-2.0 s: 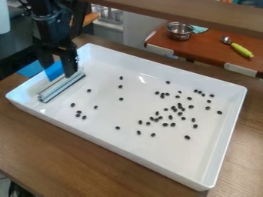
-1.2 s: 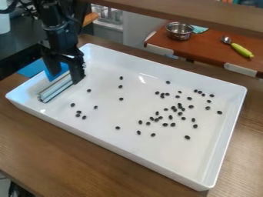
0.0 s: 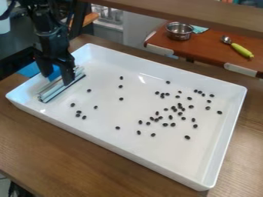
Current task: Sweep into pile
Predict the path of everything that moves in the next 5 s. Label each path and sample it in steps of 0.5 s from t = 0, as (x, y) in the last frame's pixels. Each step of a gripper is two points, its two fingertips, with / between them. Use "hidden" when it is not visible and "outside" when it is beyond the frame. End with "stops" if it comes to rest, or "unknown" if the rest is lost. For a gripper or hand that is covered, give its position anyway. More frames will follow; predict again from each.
silver metal bar: (62, 85) (62, 85) (62, 85) (68, 92) (85, 103) (108, 113) (133, 118) (173, 139) (170, 123) (128, 69) (96, 67)
black beans: (162, 109) (162, 109) (162, 109) (162, 109) (163, 110) (166, 112) (172, 113) (188, 121) (192, 124) stops
black robot gripper: (47, 76)/(68, 85) (49, 81)/(68, 89) (50, 83)/(64, 92) (57, 91)/(69, 100) (74, 103)/(86, 112) (99, 114)/(112, 122) (124, 118)/(138, 125) (164, 141)/(180, 150) (161, 127)/(178, 133) (118, 70)/(133, 76) (84, 68)/(96, 74)

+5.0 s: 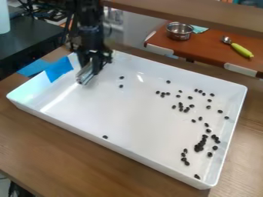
silver metal bar: (96, 67) (89, 71) (101, 76) (118, 80) (137, 87) (161, 97) (170, 102) (186, 114) (194, 108) (151, 104) (108, 101)
black beans: (192, 124) (192, 124) (192, 124) (193, 124) (195, 125) (196, 125) (197, 127) (201, 130) stops
black robot gripper: (84, 68)/(96, 74) (79, 72)/(90, 78) (93, 76)/(104, 83) (110, 81)/(121, 88) (129, 87)/(141, 95) (153, 98)/(166, 106) (162, 103)/(174, 113) (177, 115)/(190, 125) (185, 108)/(199, 118) (141, 104)/(154, 114) (97, 99)/(108, 109)

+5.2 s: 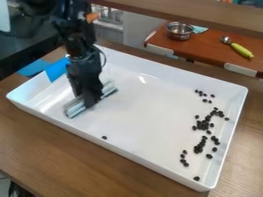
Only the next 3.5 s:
silver metal bar: (91, 99) (94, 105) (98, 112) (109, 118) (126, 125) (153, 141) (173, 147) (157, 111)
black robot gripper: (79, 97)/(90, 107) (83, 103)/(94, 114) (86, 109)/(97, 121) (98, 117)/(110, 128) (115, 125)/(128, 135) (142, 142)/(157, 153) (163, 147)/(180, 158) (148, 111)/(164, 119)

